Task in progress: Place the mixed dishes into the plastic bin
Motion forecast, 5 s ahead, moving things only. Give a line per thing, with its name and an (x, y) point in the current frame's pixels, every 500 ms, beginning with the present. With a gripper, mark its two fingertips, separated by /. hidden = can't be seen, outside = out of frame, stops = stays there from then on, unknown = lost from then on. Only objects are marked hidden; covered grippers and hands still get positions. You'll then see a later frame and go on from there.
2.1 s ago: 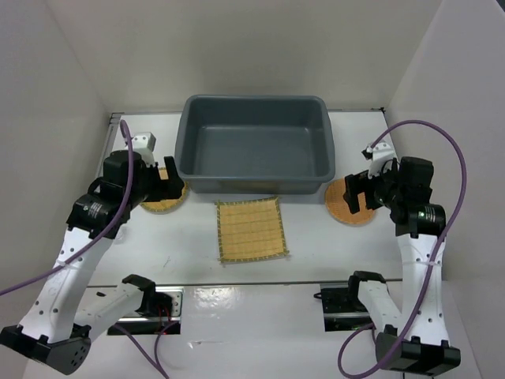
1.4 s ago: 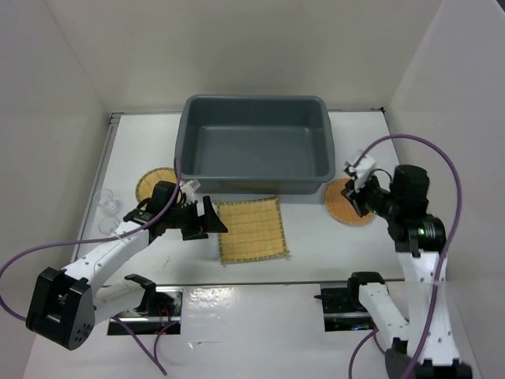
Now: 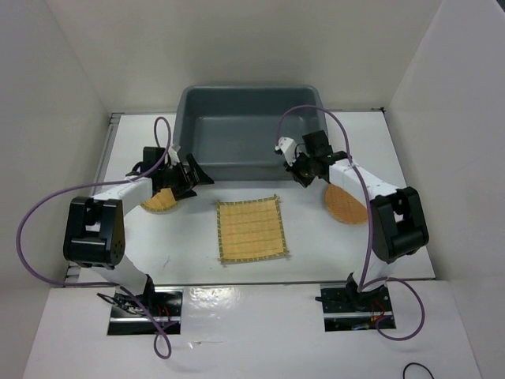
square bamboo tray: (252, 231) (252, 231) (252, 230) (253, 227) (256, 215) (256, 152) (260, 114) (269, 130) (271, 141) stops
robot's left gripper: (197, 193)/(213, 182) (202, 210)/(217, 202) (212, 242)/(230, 233) (231, 235)/(244, 227) (248, 234)/(249, 234) (243, 208)/(244, 208) (254, 116)/(254, 115) (261, 143)/(262, 142) (262, 152)/(266, 147) (248, 158)/(263, 145) (220, 138)/(242, 130)
robot's right gripper: (295, 180)/(295, 180) (274, 220)/(274, 220) (275, 230)/(275, 230) (274, 229)/(274, 229) (277, 227)/(277, 227) (313, 184)/(313, 184) (367, 192)/(367, 192) (373, 192)/(373, 192) (374, 193)/(374, 193) (374, 194)/(376, 193) (362, 197)/(392, 189)

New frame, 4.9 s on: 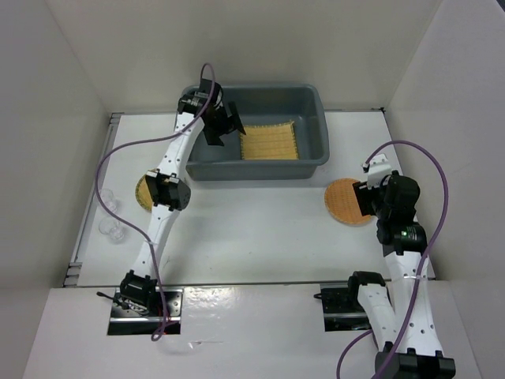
round orange wicker plate: (350, 201) (350, 201) (350, 201) (350, 201) (335, 201) (343, 201) (371, 186) (357, 120) (293, 103) (266, 118) (270, 118)
robot's left gripper: (225, 145)/(245, 134) (240, 144)/(273, 145) (193, 197)/(222, 195) (181, 218)/(206, 214) (179, 222)/(204, 218) (177, 226)/(201, 222) (182, 222)/(208, 220) (184, 209)/(211, 209) (172, 199)/(198, 190) (178, 186)/(205, 174) (168, 189)/(191, 172)
robot's right gripper: (365, 196)/(387, 190) (376, 193)/(405, 188) (368, 223)/(389, 221) (364, 207)/(373, 212) (350, 213)/(352, 215) (359, 214)/(360, 214) (390, 199)/(391, 199) (378, 128)/(379, 127) (310, 112)/(310, 111) (284, 125)/(285, 125) (286, 127)/(287, 127)

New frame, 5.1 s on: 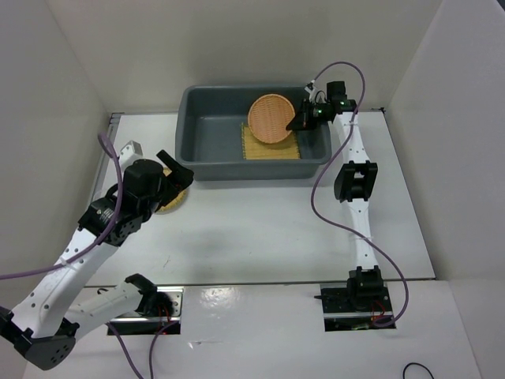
round orange wicker plate: (271, 118) (271, 134) (268, 142) stops
round yellow bamboo plate: (162, 189) (162, 189) (162, 189) (162, 189) (162, 189) (162, 189) (166, 184) (170, 173) (168, 163) (160, 149) (152, 121)
robot's left gripper: (169, 190)/(190, 171) (163, 196)/(182, 176) (161, 204)/(178, 184) (165, 197)/(181, 175) (150, 194)/(164, 173) (144, 203)/(160, 184) (151, 212)/(167, 193) (162, 194)/(169, 182) (166, 183)/(166, 183) (157, 170)/(157, 170) (145, 142)/(145, 142)
robot's right gripper: (287, 129)/(287, 129) (286, 143)/(286, 143) (285, 141)/(292, 144) (295, 102)/(314, 102) (307, 92)/(328, 89) (308, 95)/(328, 92) (311, 96)/(332, 92) (334, 89)/(356, 86) stops

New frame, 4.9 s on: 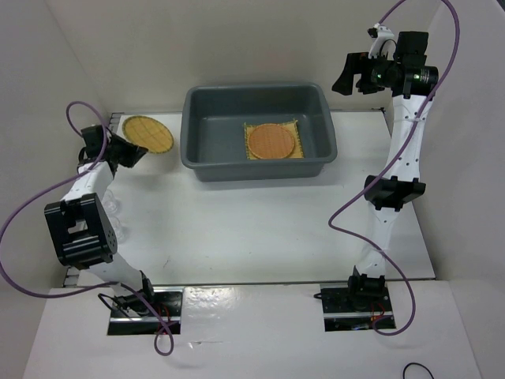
round yellow bamboo plate: (148, 134) (167, 72) (244, 95) (270, 116) (275, 133) (275, 139) stops
clear plastic cup: (107, 202) (107, 202) (107, 202) (107, 202) (107, 202) (107, 202) (107, 202) hidden (107, 202) (107, 202) (124, 176)
robot's left gripper: (146, 149)/(146, 149) (162, 94)/(162, 94) (241, 105)/(241, 105) (257, 122)/(257, 122) (260, 141)/(260, 141) (253, 151)/(260, 141) (226, 115)/(239, 101) (129, 136)/(152, 121) (108, 195)/(128, 177) (105, 200)/(125, 183) (118, 180)/(119, 180)
robot's right gripper: (333, 88)/(355, 85) (334, 88)/(356, 85) (345, 87)/(367, 85) (369, 86)/(391, 87) (375, 86)/(397, 88) (374, 86)/(396, 88) (372, 86)/(393, 87) (362, 88)/(382, 89) (351, 92)/(371, 93) (331, 98)/(350, 98) (324, 98)/(344, 97)

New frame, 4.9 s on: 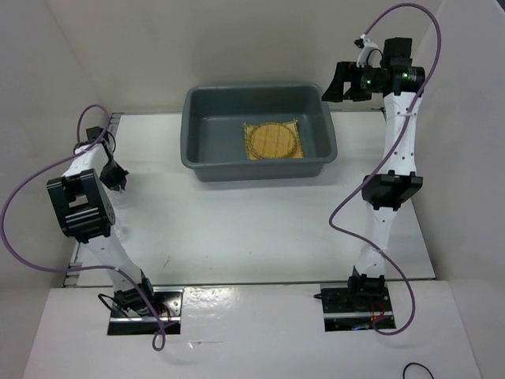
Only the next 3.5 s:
clear plastic cup: (114, 197) (160, 97) (199, 130) (217, 150) stops
robot's left gripper: (121, 190)/(121, 190) (148, 79)/(149, 78) (211, 132)/(211, 132) (228, 153)/(229, 153) (220, 126)/(242, 125) (137, 149)/(162, 134) (117, 215)/(134, 196) (113, 233)/(130, 214)
robot's right gripper: (323, 98)/(342, 97) (325, 98)/(346, 96) (340, 96)/(361, 96) (352, 95)/(372, 96) (351, 94)/(371, 95) (347, 96)/(366, 97) (342, 98)/(360, 99) (333, 101)/(351, 103)

